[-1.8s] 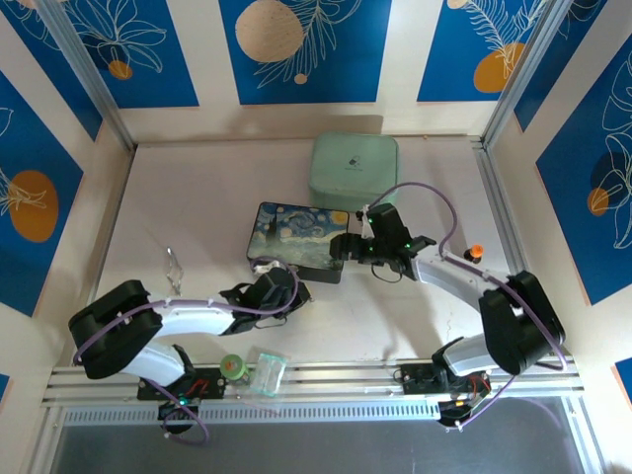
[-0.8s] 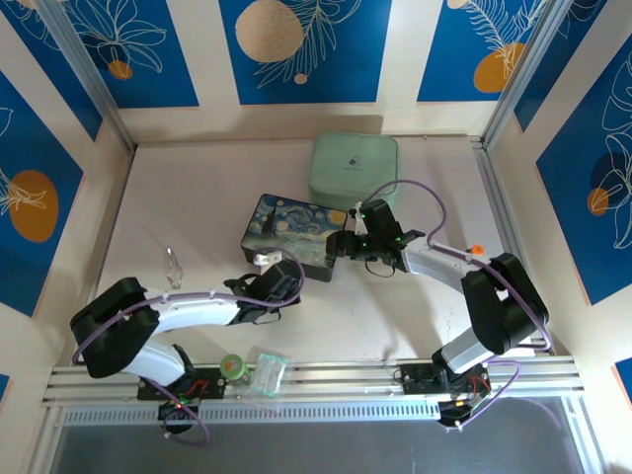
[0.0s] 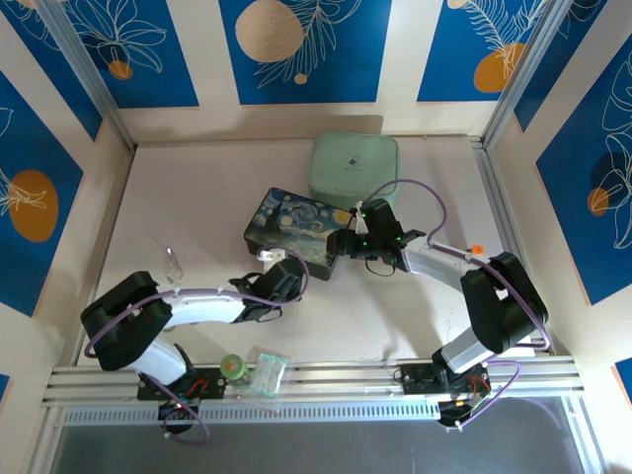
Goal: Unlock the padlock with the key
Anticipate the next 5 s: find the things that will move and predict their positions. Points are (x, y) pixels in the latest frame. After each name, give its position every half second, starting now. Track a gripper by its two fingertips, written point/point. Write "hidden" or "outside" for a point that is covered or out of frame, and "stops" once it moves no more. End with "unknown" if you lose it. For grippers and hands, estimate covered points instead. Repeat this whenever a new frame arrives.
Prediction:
robot's left gripper: (289, 282)/(292, 281) (276, 283)/(278, 283) (270, 281)/(272, 281) (273, 281)/(277, 282) (273, 287)/(280, 289) (276, 286)/(291, 289) (243, 247)/(280, 246) (231, 245)/(264, 239) (223, 259)/(255, 250) (219, 267)/(251, 257) (217, 272)/(249, 261)
robot's right gripper: (332, 245)/(350, 247) (331, 244)/(348, 246) (330, 242)/(347, 243) (329, 241)/(346, 242) (329, 241)/(346, 242) (329, 240)/(348, 241) (329, 240)/(359, 239) (284, 272)/(317, 263) (269, 282)/(295, 274) (266, 276)/(285, 270) (273, 278)/(288, 272)

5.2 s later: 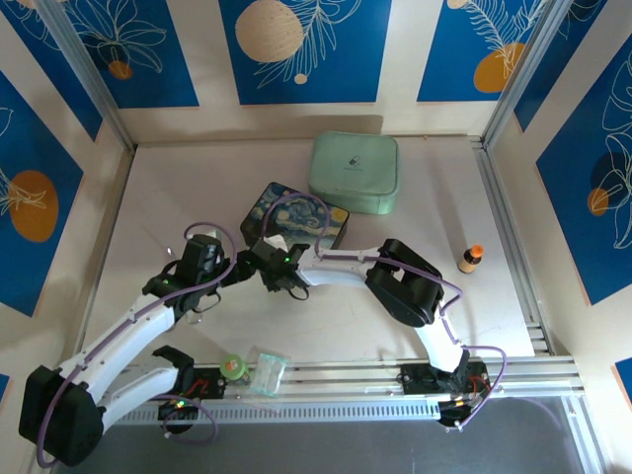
Starry Night tin box: (294, 228) (302, 239) (313, 249) (320, 249) (323, 246) (325, 243) (322, 237) (319, 234) (313, 232) stops
brass padlock with key: hidden hidden hidden hidden hidden (333, 288) (336, 282) (339, 276) (345, 264) stops
robot's left gripper: (217, 272)/(249, 261) (221, 261)/(253, 255) (242, 249)/(275, 259) (279, 258)/(300, 285) (288, 260)/(301, 285) (297, 263)/(304, 280) (301, 263)/(307, 278) stops
robot's right gripper: (275, 278)/(287, 273) (291, 285)/(301, 281) (325, 302)/(335, 298) (330, 300)/(341, 298) (333, 297)/(343, 296) (335, 287)/(343, 288) (342, 276)/(350, 278) (345, 272)/(353, 275) (351, 257)/(356, 260) (350, 257)/(360, 262) (335, 275)/(347, 276)

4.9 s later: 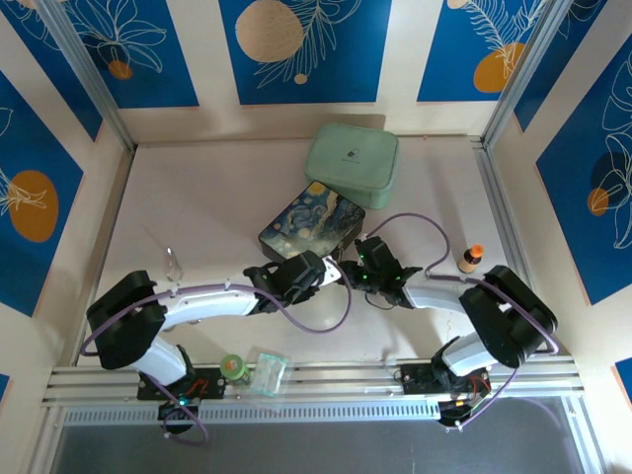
robot's left gripper: (304, 264)/(310, 279) (303, 264)/(309, 279) (301, 263)/(308, 277) (296, 264)/(303, 278) (295, 265)/(303, 280) (300, 257)/(311, 278) (307, 250)/(321, 275) (305, 251)/(319, 276) (303, 250)/(318, 274) (301, 250)/(316, 274) (298, 252)/(313, 276)
robot's right gripper: (338, 272)/(348, 273) (332, 271)/(341, 271) (342, 267)/(346, 267) (348, 268)/(353, 268) (345, 275)/(366, 274) (351, 268)/(369, 269) (348, 267)/(363, 266) (345, 268)/(362, 265) (343, 267)/(359, 264) (340, 267)/(358, 264) (336, 267)/(352, 265)

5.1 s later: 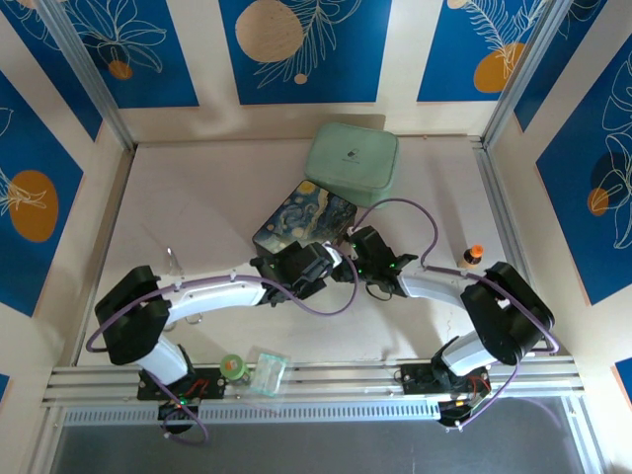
robot's right gripper: (336, 267)/(352, 264) (334, 273)/(349, 270) (338, 272)/(350, 270) (340, 270)/(348, 270) (339, 266)/(345, 268) (336, 262)/(342, 265) (338, 250)/(342, 253) (342, 251)/(346, 255) (343, 251)/(347, 255) (346, 249)/(349, 253) (343, 246)/(347, 250)

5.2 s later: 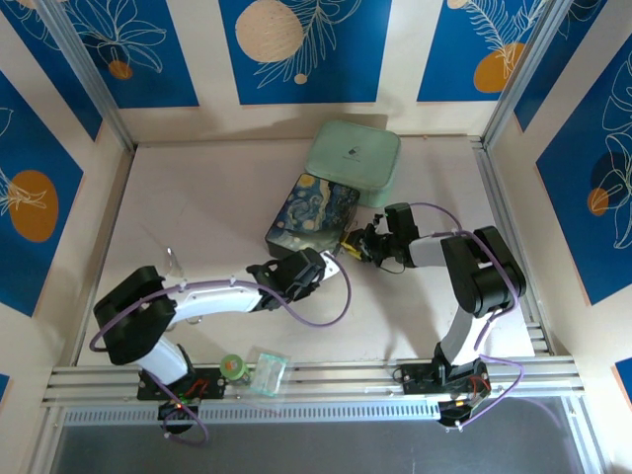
Starry Night tin box: (312, 223) (313, 223) (313, 223) (313, 223) (311, 222) (309, 222) (308, 222) (308, 222) (307, 222) (291, 221) (277, 224)
brass padlock with key: (352, 244) hidden hidden hidden (365, 248) (365, 248) (366, 252) (369, 257) (378, 259) (389, 260) (392, 261)
robot's left gripper: (301, 259)/(309, 274) (328, 215)/(350, 242) (323, 238)/(335, 255) (323, 245)/(332, 257) (321, 246)/(330, 256) (317, 246)/(326, 255) (317, 245)/(326, 255) (317, 245)/(326, 255) (316, 244)/(326, 255) (287, 241)/(304, 256) (254, 244)/(280, 263)
robot's right gripper: (346, 243)/(349, 248) (347, 243)/(350, 248) (347, 243)/(351, 248) (349, 243)/(353, 248) (356, 240)/(359, 245) (362, 245)/(366, 248) (353, 251)/(357, 254) (366, 261)/(371, 264) (373, 262)/(378, 264) (389, 267)/(400, 268) (390, 268)/(408, 268)

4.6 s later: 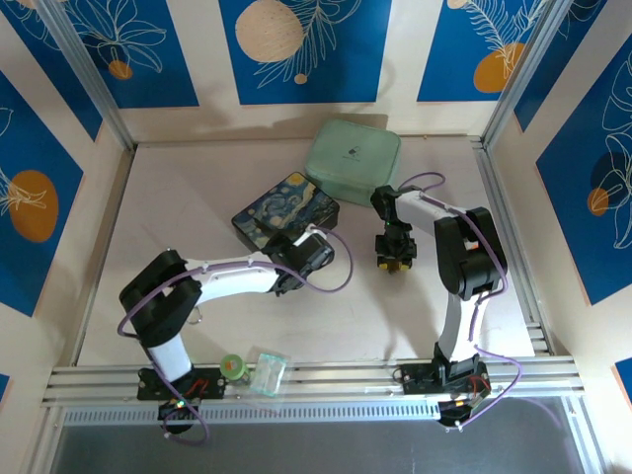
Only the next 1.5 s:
robot's left gripper: (279, 241)/(298, 257) (248, 243)/(276, 262) (208, 231)/(247, 237) (161, 232)/(198, 228)
robot's right gripper: (389, 268)/(402, 268) (390, 268)/(409, 268) (381, 230)/(416, 230) (403, 220)/(438, 221)

